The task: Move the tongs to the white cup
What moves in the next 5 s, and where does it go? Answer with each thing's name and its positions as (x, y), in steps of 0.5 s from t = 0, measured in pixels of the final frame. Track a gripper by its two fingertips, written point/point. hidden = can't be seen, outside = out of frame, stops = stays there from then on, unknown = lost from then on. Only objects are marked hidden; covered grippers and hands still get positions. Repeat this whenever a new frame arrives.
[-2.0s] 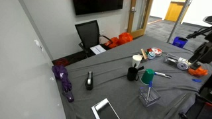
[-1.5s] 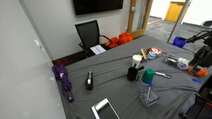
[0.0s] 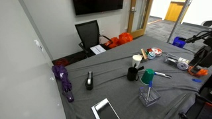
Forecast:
gripper: (190, 64)/(193, 71) (189, 61)/(189, 66) (176, 56)/(172, 55) (163, 53)/(156, 48) (158, 56)/(150, 51) (157, 56)/(148, 52) (157, 58)/(148, 53) (155, 60)/(147, 56) (152, 61)/(143, 57) (152, 61)/(143, 57) (152, 65)/(143, 61)

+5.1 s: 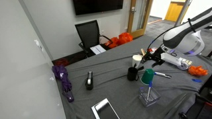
black tongs: (136, 70) (136, 70) (136, 70) (136, 70) (136, 70) (136, 69) (137, 68) (138, 65) (142, 57) (145, 51) (145, 49)
gripper: (152, 66)/(143, 63) (150, 68)/(141, 65) (147, 68)/(139, 66) (144, 68)/(139, 67) (142, 69)/(141, 68) (141, 68)/(141, 68) (143, 67)/(142, 66) (146, 63)/(145, 63) (149, 56)/(149, 56) (154, 50)/(153, 50) (153, 49)/(152, 49)

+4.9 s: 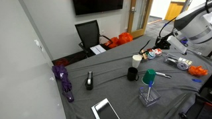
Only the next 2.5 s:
black tongs: (146, 48) (143, 52) (138, 56) (138, 57) (138, 58) (138, 59)
gripper: (154, 49)/(154, 48) (149, 52)/(148, 52) (144, 56)/(144, 55) (144, 58)/(143, 57) (146, 58)/(140, 54) (150, 57)/(141, 52)

